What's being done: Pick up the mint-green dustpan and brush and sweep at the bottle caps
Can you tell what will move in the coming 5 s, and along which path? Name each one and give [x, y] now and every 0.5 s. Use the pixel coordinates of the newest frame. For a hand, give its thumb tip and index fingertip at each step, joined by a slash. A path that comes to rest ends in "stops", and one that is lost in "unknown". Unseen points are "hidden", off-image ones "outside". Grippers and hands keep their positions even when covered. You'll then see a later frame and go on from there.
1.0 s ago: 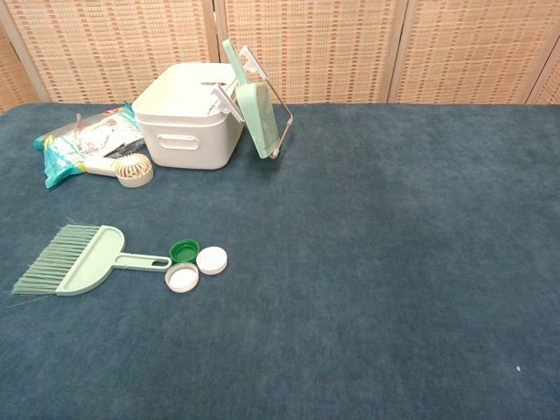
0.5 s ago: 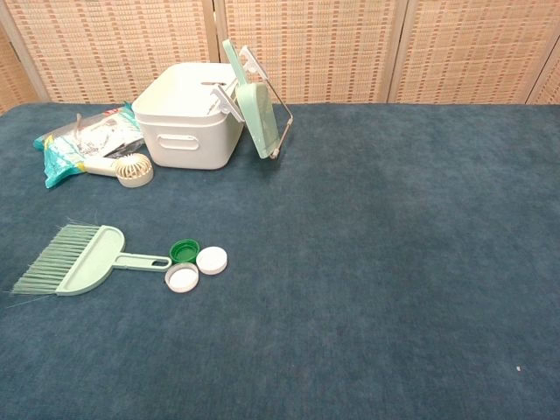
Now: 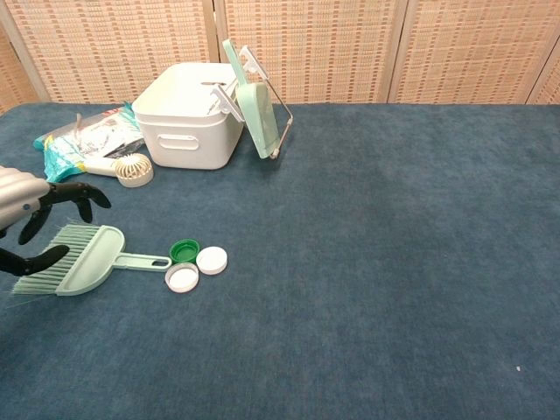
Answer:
mint-green hand brush: [86, 261] [86, 261] [86, 261] [86, 261] [76, 263] [71, 267] [100, 248] [121, 190] [145, 220] [180, 237] [214, 237]
green bottle cap: [185, 252] [185, 252] [185, 252] [185, 252] [185, 252] [185, 252] [185, 252] [185, 252] [185, 252] [203, 252] [242, 251]
white bottle cap: [212, 260] [212, 260] [212, 260] [212, 260] [212, 260] [212, 260] [212, 260] [212, 260] [212, 260] [227, 263] [260, 268]
larger white bottle cap: [182, 277] [182, 277] [182, 277] [182, 277] [182, 277] [182, 277] [182, 277] [182, 277] [182, 277] [198, 278] [235, 283]
five-fingered robot hand: [67, 249]/[109, 207] [109, 272]/[146, 232] [115, 281]/[153, 241] [117, 277]/[143, 253] [115, 273]/[137, 255] [116, 275]/[130, 257] [136, 237]/[143, 215] [122, 151]/[128, 130] [153, 185]/[158, 164] [191, 203]/[197, 182] [229, 204]/[235, 181]

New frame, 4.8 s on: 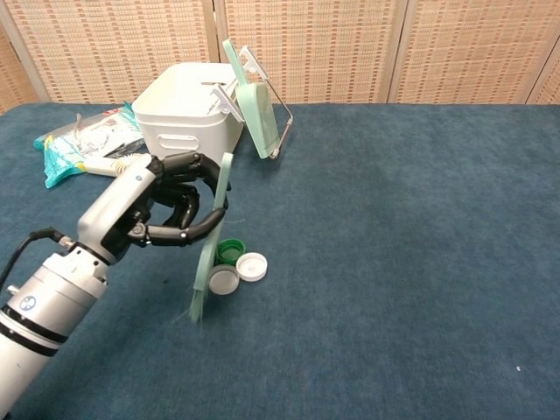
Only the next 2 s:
mint-green hand brush: [210, 242] [220, 230] [138, 224] [77, 247] [66, 264]
green bottle cap: [230, 252] [261, 249] [267, 249] stops
white bottle cap: [251, 267] [274, 269] [279, 270] stops
larger white bottle cap: [223, 279] [254, 289] [260, 291] stops
five-fingered robot hand: [223, 211]/[229, 189] [237, 195]/[245, 170] [168, 211]/[176, 187] [112, 248]/[139, 215] [95, 249]/[131, 185]

